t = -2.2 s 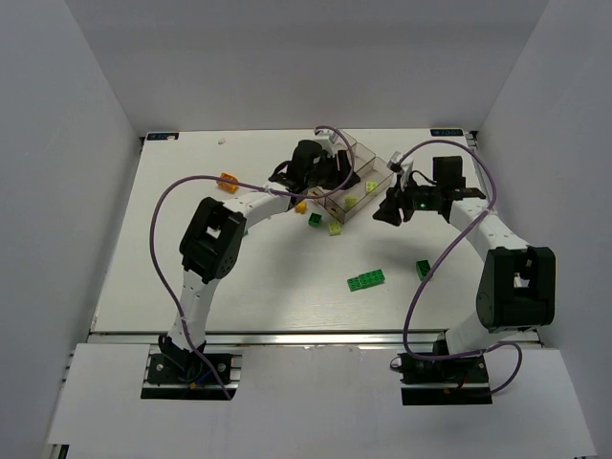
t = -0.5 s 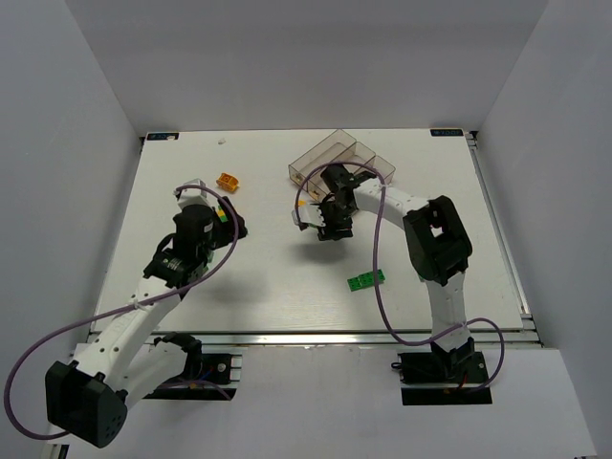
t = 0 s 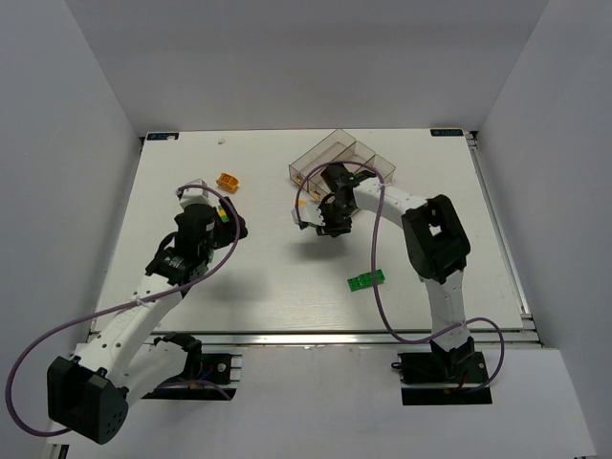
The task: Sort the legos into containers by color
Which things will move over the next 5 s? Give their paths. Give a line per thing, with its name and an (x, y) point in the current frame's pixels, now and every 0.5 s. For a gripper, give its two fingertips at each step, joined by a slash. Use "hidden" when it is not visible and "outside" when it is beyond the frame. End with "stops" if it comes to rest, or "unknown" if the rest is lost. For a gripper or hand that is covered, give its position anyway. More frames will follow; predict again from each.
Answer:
lime green square brick: hidden (317, 208) hidden hidden (341, 201) stops
robot's left gripper: (213, 229)/(242, 220) (217, 233)/(245, 222) (218, 233)/(245, 221) (218, 233)/(244, 220) (216, 234)/(243, 221) (214, 234)/(241, 221) (205, 236)/(233, 223) (197, 239)/(226, 228) (200, 234)/(228, 227) (208, 220)/(231, 222) (206, 224)/(228, 230)
robot's right gripper: (333, 236)/(330, 227) (317, 215)/(318, 205) (342, 180)/(350, 174) (344, 185)/(352, 181) (342, 190)/(357, 179) (339, 201)/(348, 177) (337, 214)/(343, 189) (336, 212)/(341, 195) stops

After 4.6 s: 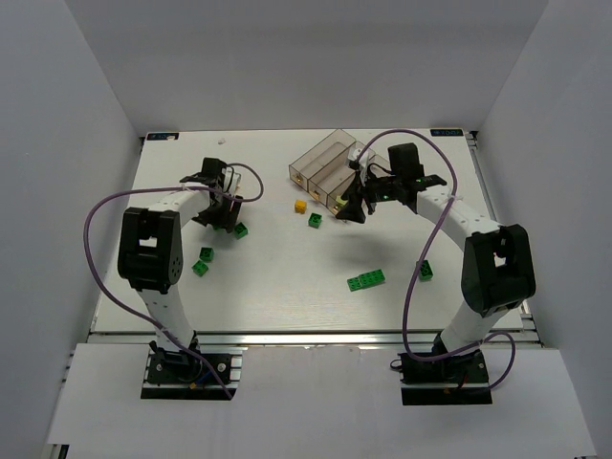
long yellow brick: hidden hidden (230, 213) (238, 208) (260, 195) (283, 188) (290, 212) (294, 222) (298, 225) stops
green square brick: (220, 223) (220, 223) hidden hidden (271, 199) (279, 202) (286, 224) (289, 233) (292, 236) stops
small green brick: hidden hidden hidden hidden (266, 186) (276, 186) (282, 206) (288, 216) (292, 219) stops
robot's left gripper: (206, 224)/(228, 230) (211, 221)/(229, 228) (219, 224)/(231, 228) (228, 229)/(238, 232) (257, 210)/(265, 211) (280, 210)/(285, 212) (284, 237)/(291, 241) (284, 235)/(292, 242) (287, 239)/(295, 246) stops
robot's right gripper: (336, 216)/(341, 199) (336, 216)/(342, 199) (336, 216)/(342, 199) (335, 216)/(341, 200) (328, 231)/(326, 210) (309, 219)/(307, 193) (307, 218)/(304, 191) (306, 235)/(300, 207) (301, 237)/(295, 210) (298, 233)/(293, 212) (298, 233)/(294, 218)

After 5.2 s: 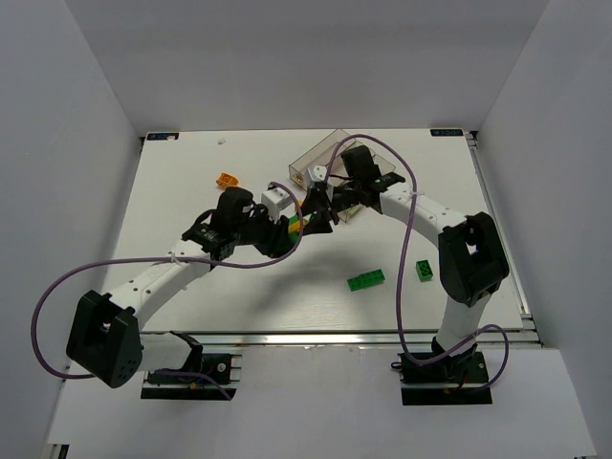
long yellow brick: (299, 225) (296, 223) (298, 209) (339, 179) (350, 178) (353, 185) (352, 196) (347, 212) (344, 207) (339, 197) (334, 192)
green square brick: (294, 236) (291, 246) (289, 246) (311, 184) (313, 172) stops
small green brick: (294, 219) (291, 215) (297, 200) (341, 170) (353, 170) (357, 176) (355, 187) (348, 202) (345, 197) (342, 187) (337, 183)
robot's left gripper: (288, 240)/(296, 247) (286, 247)/(293, 254) (283, 250)/(291, 256) (304, 191)/(314, 194) (308, 160)/(318, 161) (300, 159)/(318, 161) (307, 164)/(324, 164) (303, 195)/(310, 197) (308, 200)/(310, 201) (314, 195)/(314, 193) (319, 192)/(320, 188)
robot's right gripper: (298, 233)/(294, 219) (296, 227)/(293, 214) (301, 210)/(301, 197) (346, 176)/(351, 164) (354, 189)/(359, 177) (357, 190)/(362, 178) (357, 203)/(360, 187) (351, 217)/(350, 199) (345, 211)/(346, 193) (340, 201)/(343, 184) (335, 197)/(338, 181)

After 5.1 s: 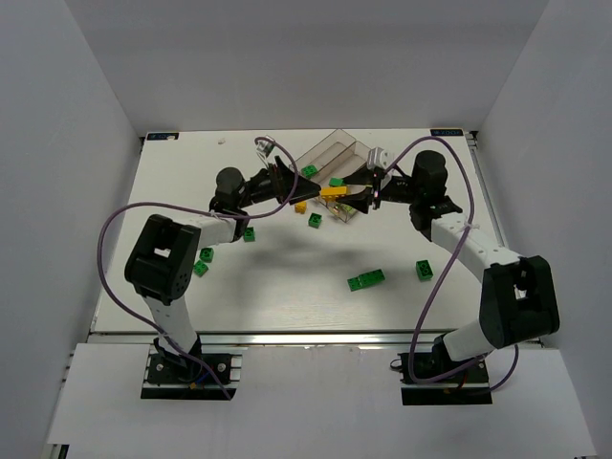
long yellow brick: (333, 191) (330, 187) (327, 182) (325, 181) (324, 180) (325, 179) (327, 179) (326, 178) (323, 177) (319, 182) (318, 188)
small green brick: (336, 183) (332, 177) (329, 173) (327, 171) (326, 170) (327, 169) (329, 168) (328, 167) (325, 166) (321, 172) (320, 177)
robot's left gripper: (319, 192)/(321, 187) (324, 188)/(326, 183) (327, 183)/(328, 177) (329, 182)/(327, 175) (330, 180)/(327, 172) (329, 179)/(327, 173) (331, 177)/(328, 171) (330, 176)/(328, 170) (325, 174)/(323, 168) (322, 181)/(321, 177) (316, 182)/(318, 182)
robot's right gripper: (335, 197)/(338, 181) (331, 192)/(334, 176) (327, 187)/(331, 172) (326, 183)/(329, 168) (325, 184)/(328, 170) (325, 184)/(327, 170) (326, 183)/(329, 169) (324, 187)/(330, 164) (324, 185)/(332, 159) (335, 163)/(344, 143) (320, 176)/(325, 172)

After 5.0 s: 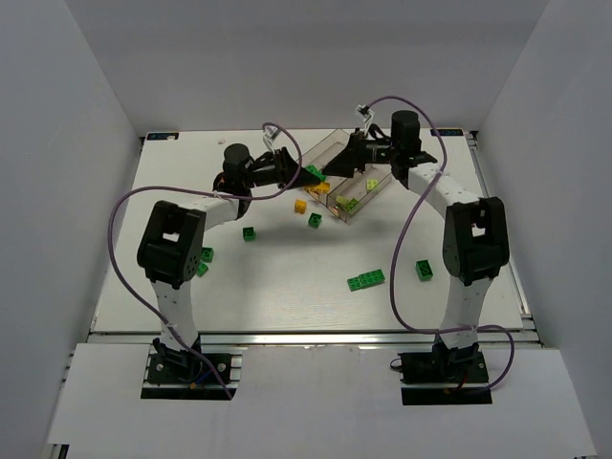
robot's right gripper: (322, 170)/(328, 164) (320, 174)/(322, 173) (319, 178)/(320, 178) (315, 183)/(316, 183) (315, 182)/(316, 182) (318, 181)/(318, 181) (318, 183)/(318, 182) (318, 182)/(318, 181) (320, 179)/(320, 179) stops

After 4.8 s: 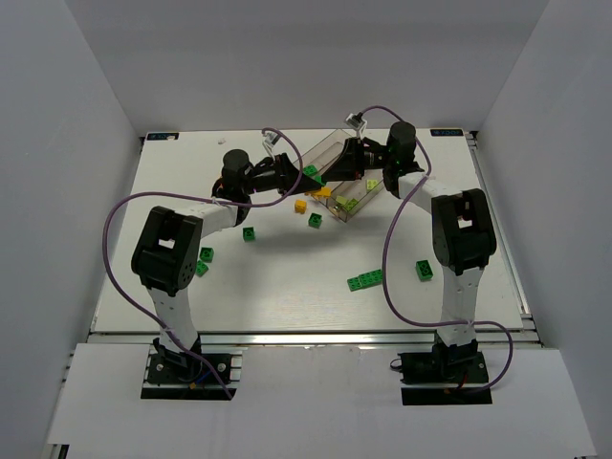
long yellow brick: (318, 192) (319, 193) (319, 193) (319, 194) (316, 194) (313, 198) (293, 191) (282, 198) (297, 191) (318, 175) (327, 174)
small green brick: (318, 180) (319, 180) (319, 181) (319, 182) (334, 169) (336, 159) (328, 144) (317, 155) (323, 155) stops
robot's left gripper: (317, 185)/(320, 185) (318, 186)/(320, 187) (318, 187)/(320, 187) (318, 188)/(320, 188) (316, 188)/(318, 188) (311, 192)/(314, 191) (288, 184)/(294, 183) (278, 192)/(285, 191) (289, 185)/(296, 184) (319, 168)/(327, 167) (324, 169)/(332, 168)
robot's right gripper: (322, 177)/(321, 176) (323, 177)/(322, 177) (323, 177)/(322, 176) (323, 178)/(322, 178) (339, 165)/(339, 165) (338, 153)/(339, 152) (326, 145)/(332, 140) (316, 157)/(324, 151) (318, 159)/(335, 145) (375, 165)/(379, 160) (372, 194)/(379, 185)

